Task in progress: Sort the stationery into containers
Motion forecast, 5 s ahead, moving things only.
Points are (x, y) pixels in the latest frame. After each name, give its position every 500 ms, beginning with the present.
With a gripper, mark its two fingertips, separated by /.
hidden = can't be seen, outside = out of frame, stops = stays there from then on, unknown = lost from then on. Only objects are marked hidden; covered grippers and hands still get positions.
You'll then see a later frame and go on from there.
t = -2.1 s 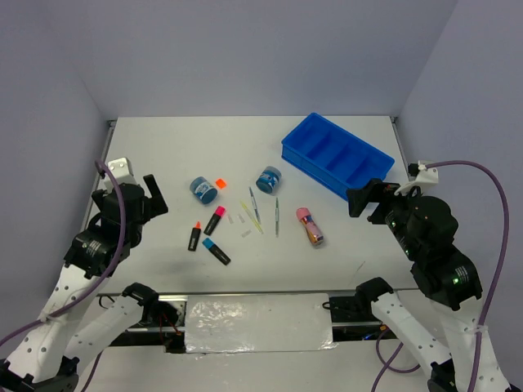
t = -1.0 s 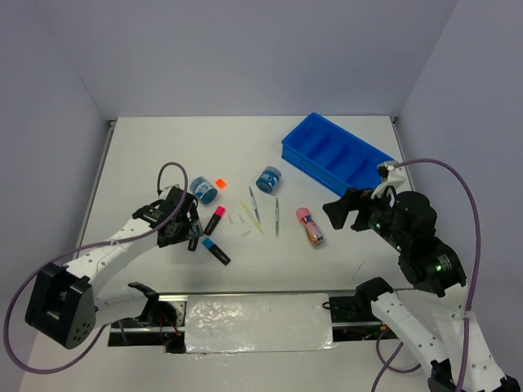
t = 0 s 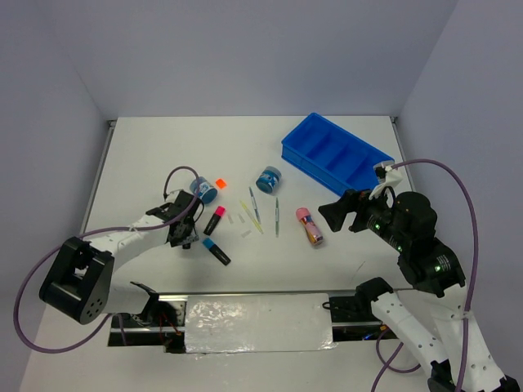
orange highlighter with black body: (190, 235) (191, 231) (192, 230) (191, 231) (181, 210) (165, 200) stops
robot's left gripper: (181, 242)/(192, 239) (181, 238)/(201, 232) (185, 234)/(192, 232) (183, 240)/(189, 238) (179, 209)/(185, 207) (160, 204)/(167, 204) stops
robot's right gripper: (319, 206)/(344, 201) (319, 207)/(344, 201) (319, 207)/(344, 202) (317, 209)/(340, 202) (298, 194)/(320, 190) (243, 143)/(268, 142) (227, 156)/(242, 153) (213, 171)/(228, 167) (214, 180)/(227, 176) (216, 182)/(229, 177) (218, 185)/(229, 180)

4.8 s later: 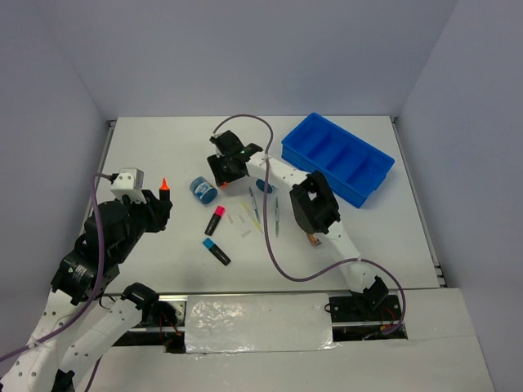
orange highlighter with black body: (164, 198) (164, 198) (164, 198) (165, 198) (166, 198) (171, 199) (207, 209) (236, 228) (252, 248) (252, 247) (250, 243)
orange highlighter cap: (222, 182) (223, 183) (223, 185) hidden hidden hidden (262, 158) (257, 178) (249, 205) stops
robot's left gripper: (163, 202)/(170, 202) (163, 202)/(170, 202) (163, 202)/(170, 202) (163, 202)/(170, 202) (164, 202)/(171, 202) (165, 202)/(172, 203) (200, 205)/(205, 207) (238, 228)/(237, 233) (253, 248)/(250, 254) (249, 242)/(246, 249) (251, 239)/(248, 245)
robot's right gripper: (217, 185)/(229, 180) (218, 185)/(231, 179) (215, 189)/(227, 181) (219, 187)/(225, 183) (227, 181)/(233, 178) (240, 177)/(248, 175) (259, 163)/(267, 165) (254, 178)/(257, 173) (248, 213)/(248, 203) (247, 218)/(247, 208) (249, 214)/(249, 204)

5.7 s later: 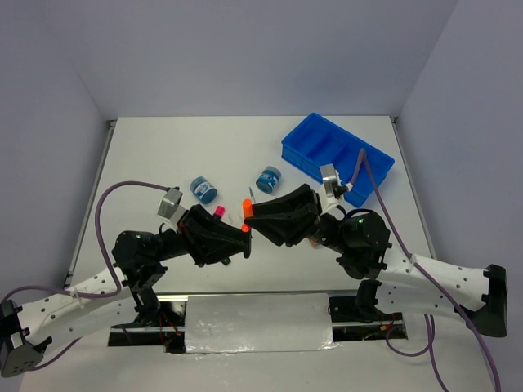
orange highlighter with black body: (247, 238) (246, 234) (245, 232) (244, 226) (239, 213) (237, 201) (235, 199) (235, 199) (237, 201) stops
orange highlighter cap: (248, 209) (246, 213) (245, 213) (243, 207) (239, 195) (238, 184) (238, 183) (237, 182) (239, 185) stops
robot's left gripper: (249, 237)/(247, 243) (249, 233)/(247, 239) (247, 230)/(246, 237) (248, 225)/(247, 233) (243, 219)/(243, 227) (237, 198)/(241, 204) stops
robot's right gripper: (245, 217)/(246, 207) (244, 221)/(244, 211) (243, 220)/(243, 210) (240, 229)/(241, 208) (251, 223)/(258, 193) (223, 220)/(245, 196) (228, 205)/(249, 192) (227, 203)/(247, 191) (231, 193)/(251, 184) (224, 194)/(237, 187) (226, 190)/(232, 187)

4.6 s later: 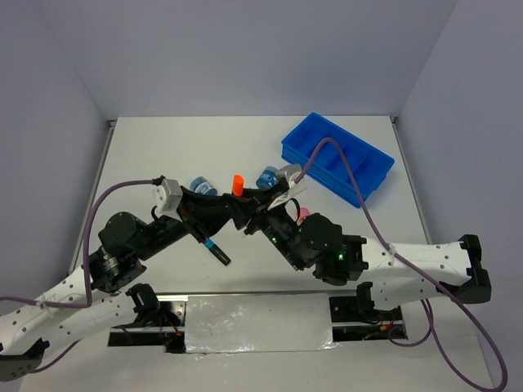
orange highlighter with black body: (236, 199) (238, 203) (245, 212) (244, 233) (241, 231) (240, 225) (244, 222) (250, 222) stops
orange highlighter cap: (238, 185) (239, 188) (243, 198) (242, 222) (239, 220) (238, 213) (242, 209) (250, 210) (255, 210) stops
robot's left gripper: (235, 200)/(239, 206) (232, 195)/(242, 209) (240, 206)/(249, 240) (255, 222)/(255, 250) (254, 235)/(253, 243) (252, 231)/(252, 238) (255, 226)/(255, 233) (261, 229)/(262, 235) stops
robot's right gripper: (224, 193)/(234, 188) (226, 190)/(232, 187) (237, 191)/(242, 185) (235, 237)/(234, 229) (232, 234)/(231, 225) (230, 240)/(229, 219) (238, 233)/(246, 197) (252, 224)/(258, 184) (233, 206)/(240, 187) (236, 205)/(238, 200) (237, 206)/(239, 201)

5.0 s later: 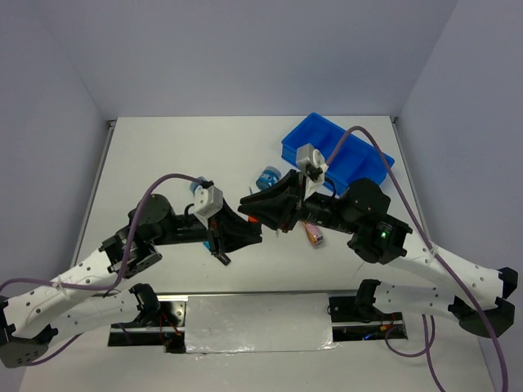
orange highlighter with black body: (253, 223) (250, 224) (246, 227) (239, 222) (240, 219) (246, 222) (247, 222) (249, 219) (255, 214) (260, 202) (296, 155)
orange highlighter cap: (255, 212) (253, 214) (248, 217) (241, 212) (243, 209) (249, 212) (250, 212) (252, 209) (258, 204) (264, 187) (297, 150)
robot's left gripper: (261, 231)/(262, 237) (253, 234)/(254, 240) (251, 238)/(251, 244) (247, 229)/(248, 234) (243, 225)/(244, 230) (250, 232)/(251, 238) (252, 229)/(253, 235) (252, 226)/(252, 232) (260, 223)/(260, 228) (259, 201)/(266, 223) (199, 189)/(228, 189)
robot's right gripper: (238, 207)/(239, 201) (234, 214)/(234, 209) (233, 219)/(232, 214) (224, 209)/(224, 205) (227, 204)/(228, 200) (237, 208)/(241, 198) (254, 217)/(261, 197) (259, 223)/(262, 204) (250, 215)/(252, 204) (252, 198)/(254, 194) (310, 134)/(314, 136)

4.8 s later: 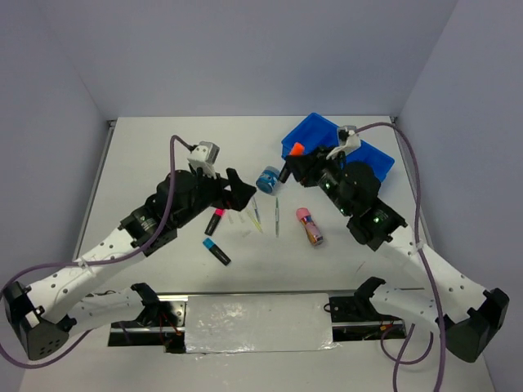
orange highlighter with black body: (288, 167) (311, 132) (307, 138) (305, 145) stops
orange highlighter cap: (297, 150) hidden hidden (310, 140) stops
pink highlighter with black body: (214, 220) (214, 220) (214, 220) (214, 220) (215, 220) (214, 220) (214, 220) (219, 213) (249, 204) (266, 200) (269, 197)
robot's left gripper: (229, 181)/(253, 187) (179, 199)/(209, 198) (178, 211)/(208, 213) (184, 213)/(213, 215) (195, 218)/(218, 220) (201, 219)/(219, 221) (207, 218)/(216, 219) (211, 213)/(219, 214) (248, 201)/(257, 204) (267, 199)/(275, 203) (265, 198)/(273, 201)
robot's right gripper: (288, 156)/(292, 156) (315, 124)/(319, 126) (309, 131)/(313, 134) (301, 125)/(318, 136) (298, 135)/(318, 137) (304, 181)/(322, 176) (307, 185)/(325, 178) (308, 186)/(325, 179) (297, 182)/(311, 187) (271, 186)/(287, 191) (267, 187)/(271, 188)

